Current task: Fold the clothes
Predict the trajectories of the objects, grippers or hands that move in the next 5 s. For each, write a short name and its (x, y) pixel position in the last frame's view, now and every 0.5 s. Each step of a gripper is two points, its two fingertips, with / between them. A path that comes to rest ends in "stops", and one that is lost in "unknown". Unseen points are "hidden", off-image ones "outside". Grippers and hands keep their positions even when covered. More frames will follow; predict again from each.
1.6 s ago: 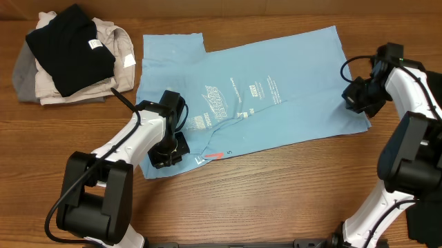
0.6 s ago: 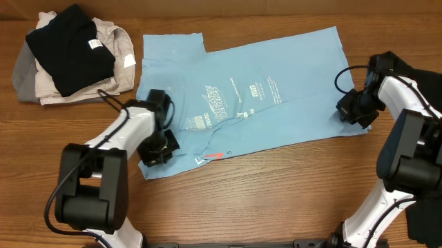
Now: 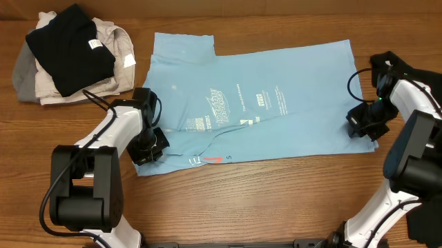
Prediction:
light blue t-shirt: (249, 105) (249, 107) (249, 108) (249, 108) (249, 108) (249, 108) (249, 109) (249, 115) (252, 118) stops
robot's left gripper: (154, 160)/(154, 160) (146, 163)/(147, 163) (135, 171)/(135, 171) (153, 157)/(153, 157) (161, 159)/(161, 159) (160, 167)/(160, 167) (149, 176)/(149, 176) (136, 182)/(136, 181) (123, 183)/(123, 183) (108, 135)/(142, 118) (139, 52)/(175, 46)
robot's right gripper: (351, 137)/(352, 137) (358, 150)/(358, 150) (365, 153)/(365, 153) (344, 136)/(344, 136) (336, 146)/(336, 146) (336, 149)/(336, 149) (339, 151)/(339, 151) (346, 158)/(346, 158) (359, 160)/(360, 161) (357, 91)/(375, 119) (312, 94)/(336, 114)

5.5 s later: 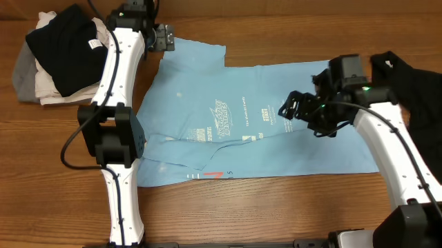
robot's left gripper: (136, 45)/(167, 43) (147, 50)/(172, 49) (154, 61)/(174, 60) (167, 60)/(167, 60) (167, 62)/(167, 62) (167, 63)/(167, 63) stops
robot's right gripper: (278, 115)/(307, 126) (277, 120)/(306, 131) (277, 119)/(305, 129) (279, 115)/(308, 125) (335, 53)/(362, 69) (337, 49)/(364, 64) (340, 58)/(368, 68) (335, 61)/(362, 69) (338, 59)/(361, 66) (345, 62)/(358, 66) (356, 68)/(357, 69)

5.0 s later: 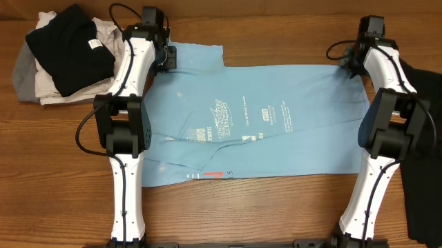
light blue t-shirt: (253, 120) (253, 122) (254, 125) (255, 130) (256, 136) (256, 140) (258, 144) stops
robot's left gripper: (167, 66)/(167, 66) (164, 69)/(164, 69) (155, 68)/(155, 68) (146, 89)/(146, 89) (144, 101)/(144, 101) (148, 121)/(148, 121) (142, 125)/(142, 125) (147, 145)/(147, 145) stops
robot's right gripper: (356, 68)/(357, 69) (367, 77)/(367, 77) (372, 80)/(372, 80) (378, 79)/(378, 79) (379, 89)/(379, 89) (385, 94)/(385, 94) (386, 103)/(386, 103) (391, 110)/(391, 110) (393, 115)/(394, 115) (392, 117)/(392, 117) (397, 126)/(397, 126)

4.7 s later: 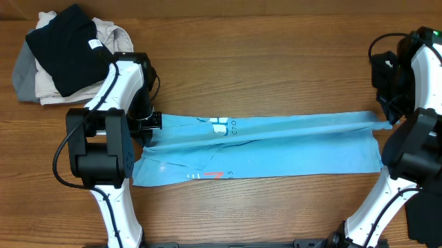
light blue t-shirt: (258, 147) (258, 147) (257, 147) (257, 147) (257, 147) (257, 147) (257, 147) (254, 147) (210, 149) (203, 151) (196, 153)
robot's left gripper: (146, 148)/(146, 148) (147, 147)/(147, 147) (139, 147)/(152, 146) (142, 130)/(151, 129) (152, 114)/(182, 113) (195, 145)/(195, 145) (177, 154)/(177, 154) (162, 152)/(162, 152) (115, 160)/(115, 160) (88, 157)/(88, 157) (130, 126)/(130, 126)
robot's right gripper: (393, 124)/(393, 124) (399, 126)/(399, 126) (392, 118)/(413, 137) (382, 96)/(405, 121) (397, 96)/(422, 126) (373, 108)/(386, 125) (371, 105)/(383, 122) (370, 104)/(381, 121) (364, 101)/(378, 121) (334, 106)/(350, 120) (296, 129)/(303, 132)

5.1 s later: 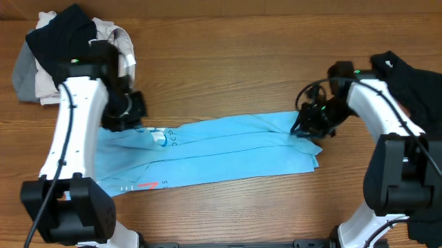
light blue t-shirt: (194, 153) (194, 153) (194, 153) (194, 153) (194, 153) (194, 153) (194, 153) (194, 153) (202, 152) (222, 151) (212, 152)
robot's left gripper: (140, 126)/(142, 125) (152, 128)/(160, 126) (151, 128)/(160, 126) (150, 128)/(161, 126) (149, 128)/(161, 126) (144, 129)/(162, 126) (142, 130)/(164, 126) stops
robot's right gripper: (290, 134)/(296, 136) (281, 127)/(285, 128) (287, 128)/(287, 128) (289, 142)/(289, 142) (304, 154)/(304, 154) (312, 129)/(333, 142) (298, 131)/(316, 145) (297, 146)/(299, 148) (310, 140)/(311, 141) (342, 133)/(342, 133) (304, 131)/(304, 131)

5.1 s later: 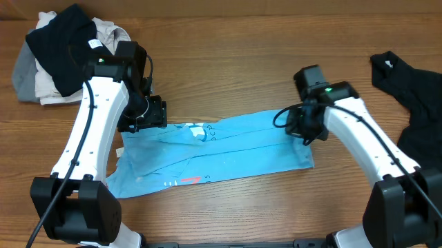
robot's right gripper: (298, 134)/(298, 134) (262, 134)/(283, 137) (291, 115)/(314, 124) (280, 128)/(299, 137) (282, 130)/(301, 138) (289, 131)/(292, 133) (271, 113)/(275, 115) (266, 117)/(277, 123) (273, 135)/(281, 138) (264, 142)/(270, 144) (256, 145)/(261, 147)

